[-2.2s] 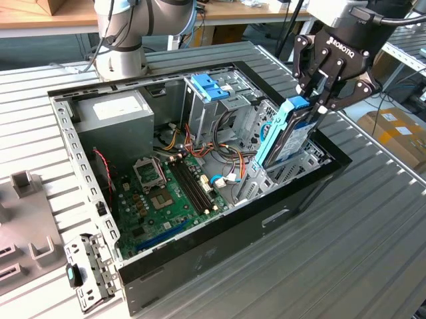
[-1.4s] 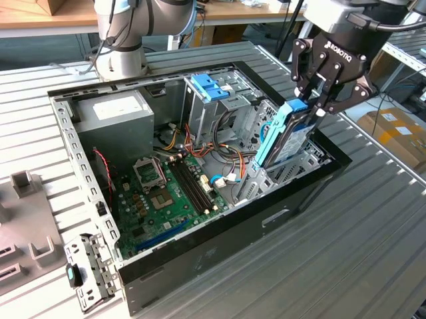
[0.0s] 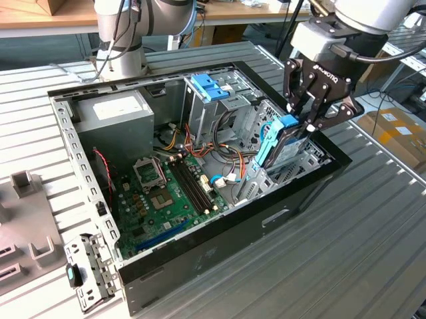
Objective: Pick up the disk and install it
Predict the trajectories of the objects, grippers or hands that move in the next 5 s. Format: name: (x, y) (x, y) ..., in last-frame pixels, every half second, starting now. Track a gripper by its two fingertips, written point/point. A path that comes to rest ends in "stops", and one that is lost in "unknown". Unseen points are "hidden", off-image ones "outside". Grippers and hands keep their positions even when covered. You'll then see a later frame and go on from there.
hard disk in blue caddy: (284, 148) (282, 151) (279, 155) (275, 164) (270, 172) stops
gripper: (292, 124)/(302, 134) (289, 129)/(299, 139) (286, 134)/(296, 144) (285, 136)/(295, 146) (284, 134)/(296, 147) (282, 137)/(294, 150) (280, 140)/(292, 152) (279, 139)/(291, 152) (279, 139)/(291, 152) stops

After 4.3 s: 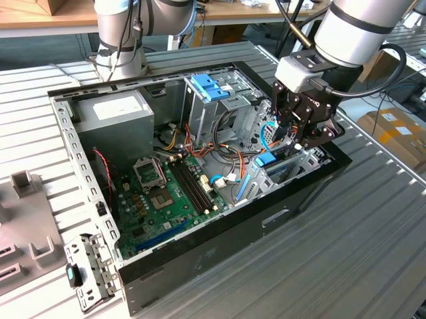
gripper: (279, 139)/(291, 152) (280, 138)/(292, 151) (281, 136)/(294, 148) (283, 135)/(295, 147) (284, 132)/(296, 145) (286, 130)/(299, 143) (285, 126)/(298, 138) (287, 121)/(300, 134) (284, 122)/(296, 134) (283, 125)/(295, 137) (282, 128)/(294, 139)

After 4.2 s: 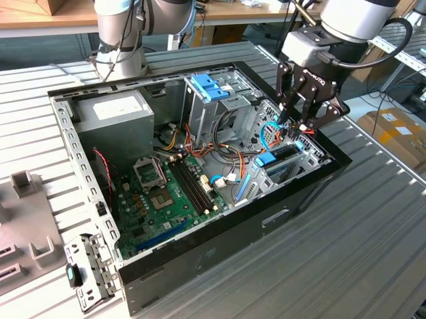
gripper: (283, 123)/(295, 135) (282, 127)/(294, 138) (282, 128)/(294, 139) (282, 128)/(294, 139) (286, 132)/(289, 135) (286, 133)/(288, 135) (285, 134)/(288, 136) (285, 136)/(288, 138) stops

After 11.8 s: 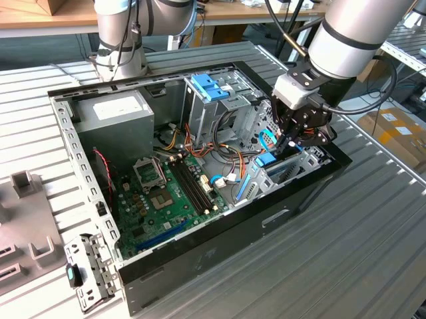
gripper: (283, 145)/(285, 148) (283, 145)/(285, 148) (279, 142)/(289, 151) (280, 138)/(292, 149) (282, 133)/(295, 145) stops

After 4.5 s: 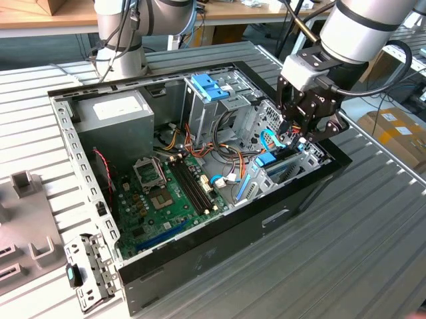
gripper: (284, 132)/(296, 145) (284, 132)/(296, 145) (284, 132)/(296, 145) (285, 131)/(296, 144) (286, 131)/(298, 143) (289, 129)/(301, 141) (291, 129)/(303, 140) (292, 128)/(304, 139) (297, 125)/(309, 137) (299, 122)/(312, 133) (302, 121)/(315, 132)

